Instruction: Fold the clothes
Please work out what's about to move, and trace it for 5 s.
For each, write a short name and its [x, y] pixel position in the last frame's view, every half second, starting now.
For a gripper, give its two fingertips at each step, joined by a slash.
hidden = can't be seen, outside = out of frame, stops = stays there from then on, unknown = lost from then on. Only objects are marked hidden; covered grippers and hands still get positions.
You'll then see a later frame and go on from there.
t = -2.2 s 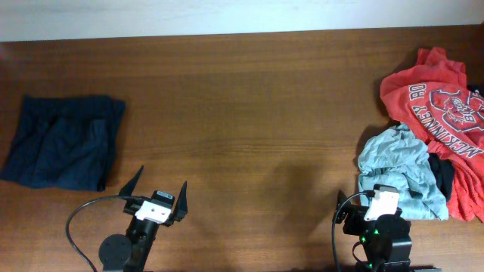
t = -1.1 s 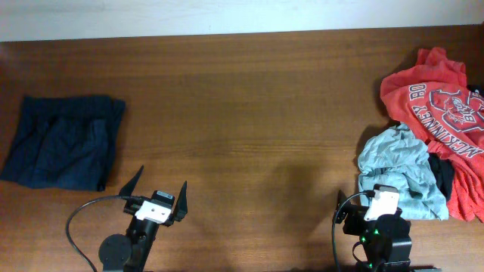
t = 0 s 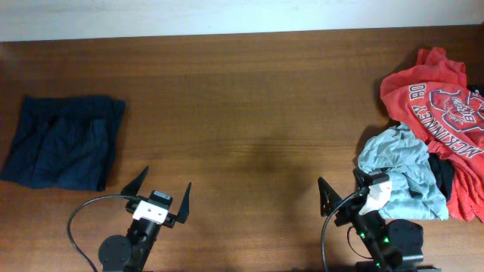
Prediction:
red soccer T-shirt: [446, 121] [446, 121] [446, 121] [446, 121] [446, 121] [448, 108] [451, 94] [370, 139] [306, 173] stops
robot's left gripper: [147, 167]/[187, 182] [129, 157]/[173, 166] [123, 116]/[167, 123] [131, 118]/[172, 123] [132, 118]/[173, 124] [131, 117]/[172, 123] [130, 110]/[171, 117] [91, 103]/[142, 106] [119, 111]/[162, 115] [199, 149]/[226, 162] [225, 189]/[240, 196]
robot's right gripper: [320, 179]/[354, 170] [321, 148]/[355, 141] [325, 107]/[359, 111] [424, 98]/[452, 123] [460, 83]/[481, 108] [476, 111]/outside outside [363, 28]/[364, 27] [305, 57]/[330, 54] [305, 60]/[334, 55] [305, 62]/[334, 58]

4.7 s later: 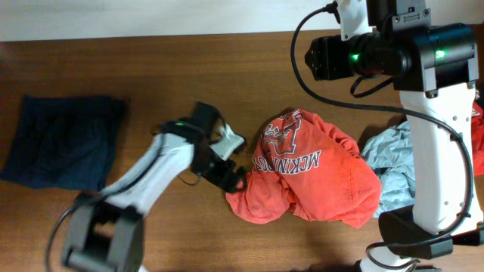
red soccer T-shirt: [306, 172] [305, 171] [289, 156] [252, 143] [236, 139] [236, 139] [236, 140] [236, 141] [241, 133] [284, 107] [340, 96]
robot's left gripper: [220, 174]/[245, 187] [232, 188]/[235, 189] [197, 96]/[197, 96] [153, 71]/[153, 71] [150, 72]/[150, 72] [149, 72]/[149, 72] [149, 72]/[149, 72] [149, 72]/[149, 72] [149, 71]/[149, 71] outside outside
robot's right gripper: [305, 60]/[334, 56] [305, 63]/[334, 58] [309, 67]/[341, 62] [306, 95]/[335, 91] [257, 175]/[277, 157] [241, 208]/[256, 180] [247, 199]/[260, 175] [248, 197]/[257, 178] [260, 153]/[260, 153] [381, 92]/[381, 92] outside

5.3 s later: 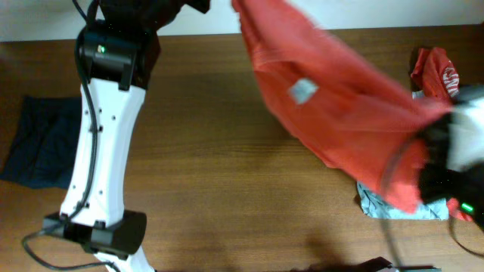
red soccer T-shirt: [344, 106] [253, 132] [231, 171] [231, 171] [231, 171] [231, 171] [229, 170] [227, 169] [225, 168] [237, 150] [246, 137]
robot's left gripper: outside outside outside [133, 42]/[167, 47] [166, 98]/[181, 96] [169, 102]/[174, 101] [132, 115]/[132, 115] [125, 118]/[125, 118] [125, 118]/[125, 118] [127, 108]/[127, 108] [130, 70]/[131, 70]
robot's right gripper: [415, 122]/[416, 121] [250, 177]/[251, 175] [199, 215]/[202, 191] [276, 108]/[303, 96] [285, 110]/[312, 103] [285, 109]/[311, 103] [282, 99]/[308, 93] [273, 104]/[295, 99] [277, 99]/[277, 99] [343, 58]/[343, 59] [346, 49]/[358, 51]

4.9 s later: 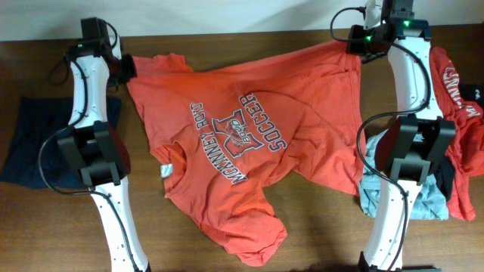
red soccer T-shirt: [246, 137] [246, 138] [246, 138] [235, 135] [225, 133] [218, 131] stops
robot's left gripper: [129, 75]/[129, 75] [123, 92]/[151, 84] [164, 103]/[164, 103] [149, 92]/[149, 92] [116, 86]/[123, 82] [157, 76]/[163, 75] [80, 62]/[111, 63] [122, 150]/[147, 149] [194, 219]/[199, 219] [201, 230]/[201, 230] [197, 236]/[197, 236]
robot's right gripper: [349, 46]/[349, 46] [347, 65]/[367, 70] [341, 81]/[360, 87] [334, 88]/[353, 93] [308, 93]/[326, 94] [295, 108]/[314, 106] [316, 81]/[344, 73] [310, 102]/[348, 91] [289, 119]/[322, 114] stops

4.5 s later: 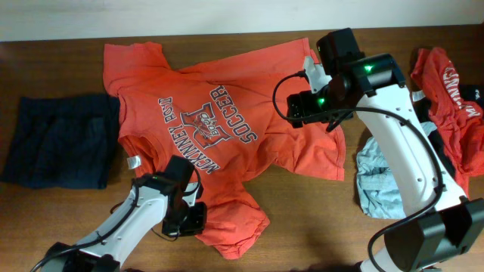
red soccer T-shirt: [218, 131] [218, 131] [218, 131] [218, 131] [218, 131] [218, 131] [226, 132] [239, 135] [239, 135] [239, 135] [237, 140]
robot's left gripper: [200, 231]/[200, 231] [197, 236]/[197, 236] [175, 237]/[175, 237] [177, 228]/[177, 228] [191, 218]/[191, 218] [193, 217]/[194, 217] [193, 217]/[194, 217] [189, 219]/[199, 214] [202, 238]/[213, 233] [210, 239]/[210, 239] [170, 241]/[170, 241]
robot's right gripper: [288, 119]/[320, 114] [287, 118]/[320, 113] [289, 118]/[322, 112] [303, 133]/[339, 134] [325, 162]/[356, 172] [329, 176]/[339, 180] [371, 173]/[371, 174] [390, 156]/[390, 156] stops

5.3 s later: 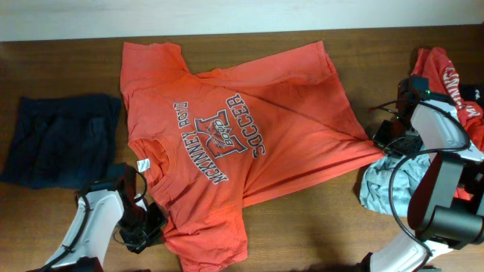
red soccer T-shirt: [235, 142] [237, 144] [236, 145] [234, 146] [234, 146] [234, 146] [234, 146] [234, 145] [237, 142] [248, 135] [259, 128]
robot's left gripper: [164, 242]/[164, 242] [163, 237]/[163, 237] [148, 228]/[148, 228] [131, 222]/[150, 205] [140, 118]/[140, 118] [167, 122]/[167, 122] [168, 123]/[168, 123] [168, 122]/[168, 122] [168, 123]/[168, 123] [166, 122]/[166, 122] [168, 109]/[171, 109]
robot's right gripper: [389, 155]/[390, 156] [395, 167]/[395, 167] [389, 162]/[410, 173] [375, 135]/[396, 146] [336, 113]/[338, 113] [320, 75]/[320, 74] [325, 66]/[325, 66] [325, 75]/[325, 75] [318, 64]/[318, 64] [362, 68]/[362, 68] [349, 54]/[359, 58]

